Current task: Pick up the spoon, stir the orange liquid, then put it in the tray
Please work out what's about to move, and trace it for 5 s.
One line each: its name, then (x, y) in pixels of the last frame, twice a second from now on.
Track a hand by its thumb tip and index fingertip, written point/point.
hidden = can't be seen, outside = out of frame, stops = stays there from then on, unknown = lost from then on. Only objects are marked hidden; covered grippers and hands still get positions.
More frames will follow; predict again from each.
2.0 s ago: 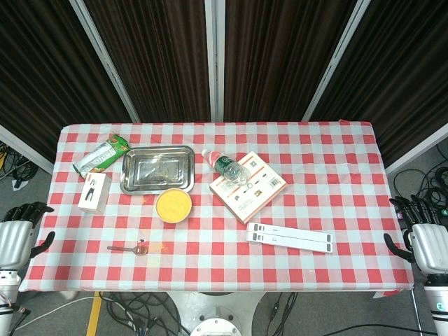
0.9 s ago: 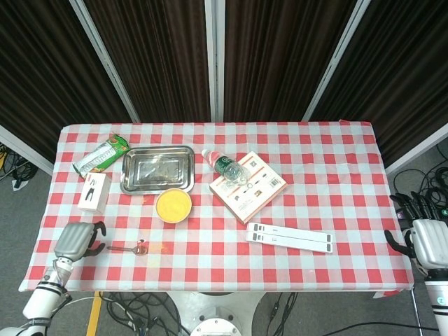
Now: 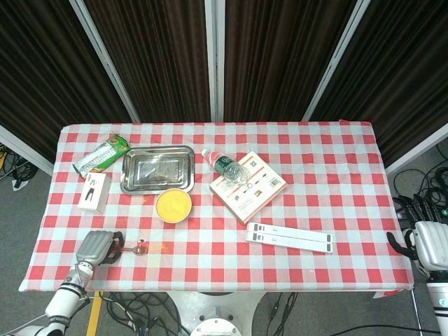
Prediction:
metal spoon: (130, 249) (128, 251) (129, 222) (146, 203) (157, 203) (158, 204) (158, 204) (158, 204) (158, 204) (157, 204) (156, 200)
left hand: (120, 253)/(122, 246) (118, 252)/(119, 246) (119, 223)/(120, 217) (136, 204)/(137, 198) (146, 203)/(148, 197) (148, 204)/(152, 193) (149, 204)/(152, 195) (148, 203)/(150, 197) (148, 203)/(150, 197) (147, 203)/(149, 197) (147, 198)/(149, 193)
right hand: (388, 232)/(393, 198) (389, 233)/(393, 199) (390, 227)/(393, 192) (390, 225)/(393, 190) (393, 227)/(398, 191) (397, 228)/(402, 192) stops

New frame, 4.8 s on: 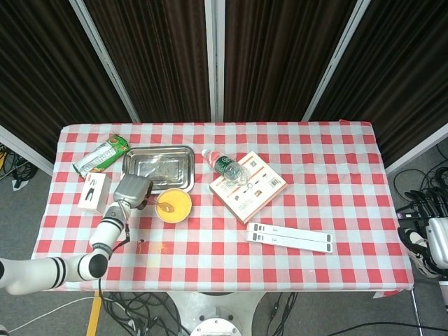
metal spoon: (156, 203) (155, 194) (158, 194) (163, 199) (164, 201) (162, 202) (157, 200) (161, 196) (164, 198) stops
left hand: (146, 202)/(148, 197) (147, 192)/(149, 187) (153, 192)/(155, 187) (157, 196)/(160, 192) (156, 197)/(159, 193) (152, 196)/(156, 192) (147, 194)/(150, 191) (153, 192)/(156, 189) stops

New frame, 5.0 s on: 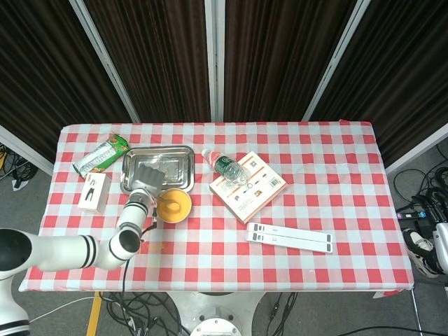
metal spoon: (163, 201) (162, 194) (164, 195) (166, 196) (167, 194) (162, 192) (162, 191) (165, 191) (167, 191) (162, 180) (158, 175)
left hand: (153, 195)/(157, 191) (151, 189)/(155, 185) (157, 191)/(162, 186) (160, 194)/(166, 188) (160, 192)/(167, 187) (155, 189)/(162, 185) (155, 188)/(162, 183) (157, 187)/(164, 183) (158, 187)/(165, 182) (152, 178)/(158, 172) (150, 174)/(153, 169)

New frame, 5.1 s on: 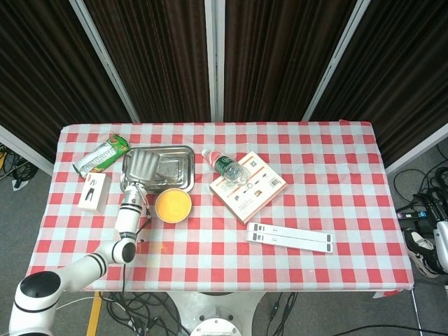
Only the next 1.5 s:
metal spoon: (158, 175) (150, 177) (162, 167) (163, 167)
left hand: (149, 174)/(153, 169) (144, 175)/(147, 170) (148, 178)/(150, 146) (132, 174)/(134, 135)

